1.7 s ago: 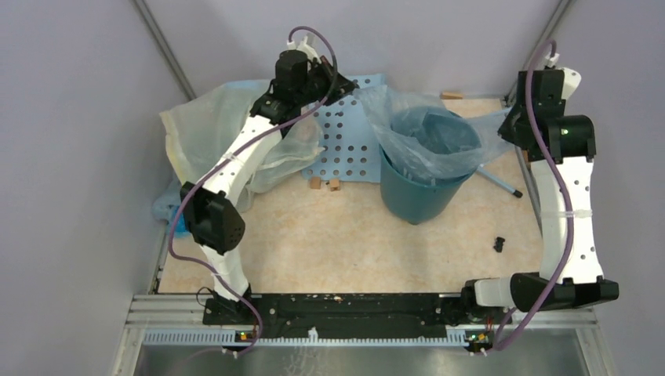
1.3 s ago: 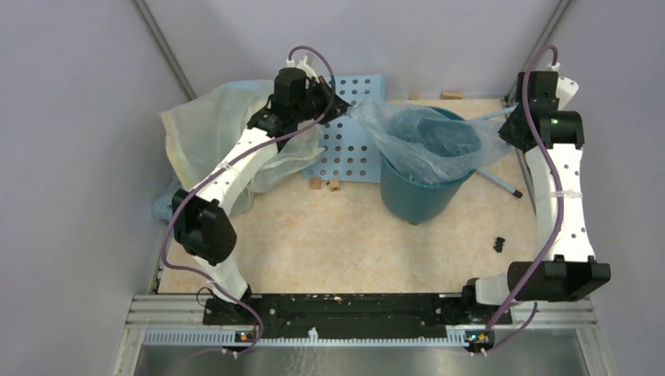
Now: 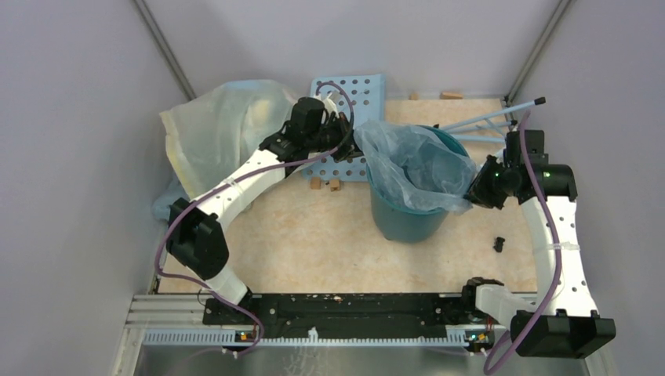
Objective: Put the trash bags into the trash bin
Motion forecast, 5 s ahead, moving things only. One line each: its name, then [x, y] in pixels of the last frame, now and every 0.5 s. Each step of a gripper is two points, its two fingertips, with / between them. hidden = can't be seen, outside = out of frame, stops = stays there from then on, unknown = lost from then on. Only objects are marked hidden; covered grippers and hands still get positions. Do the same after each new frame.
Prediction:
translucent blue trash bag: [415, 167] [417, 169] [405, 178] [386, 193] [383, 190] stops
teal trash bin: [416, 183] [417, 186] [404, 193] [386, 207] stops
robot's left gripper: [374, 151]/[374, 151] [373, 156]/[373, 156] [362, 161]/[362, 161] [345, 159]/[345, 159] [315, 151]/[315, 151] [298, 148]/[298, 148] [300, 137]/[300, 137] [298, 133]/[298, 133] [293, 134]/[293, 134] [297, 150]/[297, 150] [302, 172]/[302, 172]
robot's right gripper: [462, 196]/[465, 198] [478, 165]/[483, 168] [456, 169]/[460, 171] [429, 181]/[433, 183] [462, 161]/[463, 161] [431, 148]/[442, 148] [383, 165]/[389, 156] [387, 165]/[392, 157] [396, 149]/[396, 149] [403, 135]/[403, 135] [407, 144]/[419, 141]

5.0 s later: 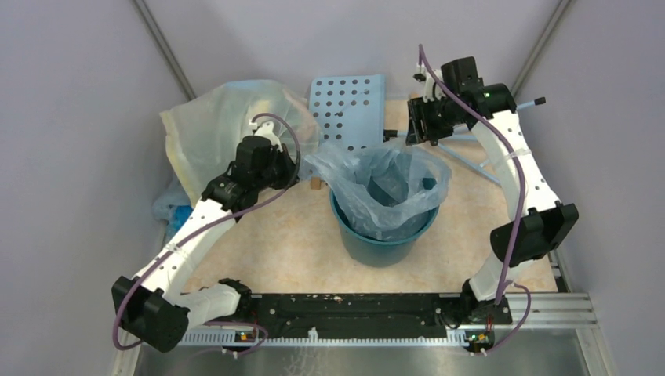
robot's left gripper: [302, 172]/[302, 172] [305, 169]/[305, 169] [307, 170]/[307, 170] [313, 180]/[313, 180] [311, 195]/[311, 195] [299, 200]/[304, 199] [268, 199]/[284, 179] [268, 190]/[270, 162] [283, 188]/[283, 158] [296, 193]/[296, 166] [300, 184]/[300, 182]
robot's right gripper: [408, 142]/[421, 139] [428, 155]/[446, 154] [431, 165]/[432, 165] [437, 160]/[437, 160] [433, 180]/[440, 181] [449, 160]/[471, 171] [446, 152]/[459, 174] [435, 141]/[445, 162] [433, 146]/[445, 163] [433, 159]/[442, 171] [435, 166]/[435, 166]

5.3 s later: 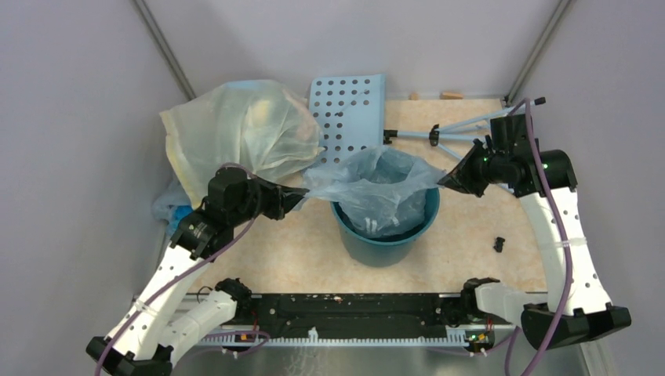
robot's left gripper: [308, 190]/[308, 190] [320, 208]/[320, 208] [324, 226]/[324, 226] [342, 244]/[342, 244] [342, 243]/[342, 243] [336, 245]/[337, 243] [294, 240]/[301, 222] [314, 235]/[320, 220] [331, 229]/[334, 221] [335, 227]/[337, 224] [328, 226]/[330, 223]
robot's right gripper: [440, 182]/[440, 182] [445, 209]/[445, 209] [438, 228]/[438, 228] [434, 229]/[434, 229] [434, 232]/[434, 232] [444, 229]/[444, 229] [453, 201]/[473, 212] [436, 193]/[453, 204] [425, 209]/[433, 214] [420, 219]/[432, 227] [465, 166]/[466, 167]

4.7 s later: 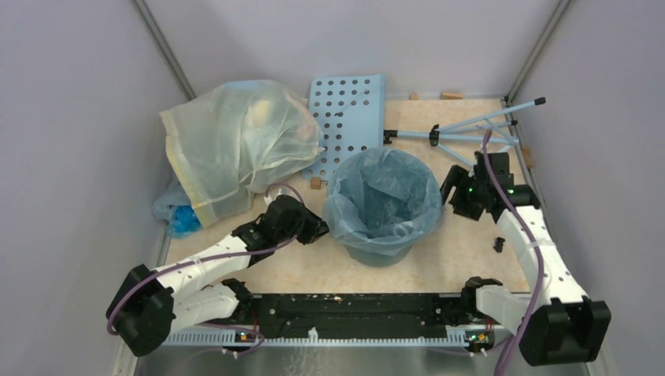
robot's left gripper: [331, 227]/[333, 224] [328, 226]/[330, 224] [331, 224]/[331, 224] [331, 227]/[331, 227] [331, 227]/[331, 227] [333, 227]/[333, 227] [318, 225]/[322, 223] [302, 227]/[317, 217] [334, 216]/[337, 214] [339, 219]/[342, 217] [317, 218]/[324, 214]
robot's right gripper: [434, 200]/[452, 210] [430, 162]/[430, 162] [381, 216]/[381, 216] [382, 237]/[382, 237] [383, 247]/[383, 247] [379, 252]/[379, 252] [384, 239]/[384, 239] [379, 223]/[379, 223] [368, 236]/[368, 236] [405, 220]/[405, 220] [379, 207]/[388, 203]

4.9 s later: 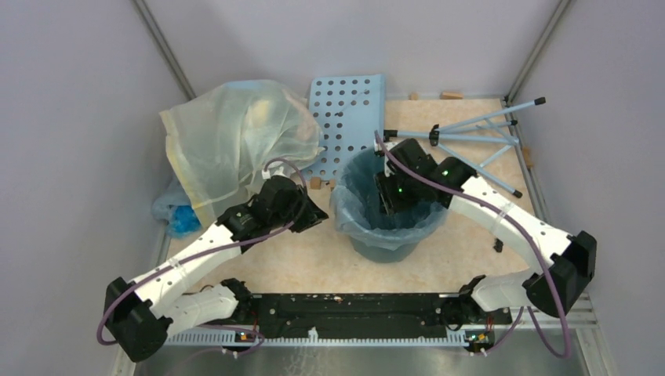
translucent blue trash bag: [389, 196] [390, 196] [391, 195] [393, 188] [396, 179] stops
teal trash bin: [390, 203] [390, 203] [391, 203] [393, 197] [396, 189] stops
robot's left gripper: [321, 219]/[327, 215] [291, 213]/[303, 207] [282, 213]/[296, 206] [276, 208]/[292, 203] [277, 208]/[294, 203] [280, 202]/[300, 197] [267, 186]/[299, 182] [249, 196]/[278, 191] [235, 186]/[263, 183] [248, 179]/[274, 181] [247, 180]/[274, 183]
robot's right gripper: [381, 210]/[389, 207] [388, 163]/[413, 154] [422, 171]/[443, 168] [448, 168]/[448, 168] [445, 170]/[447, 170] [443, 154]/[472, 158] [478, 156]/[506, 170] [455, 184]/[480, 193] [444, 183]/[469, 185] [448, 175]/[475, 179] [449, 175]/[475, 178]

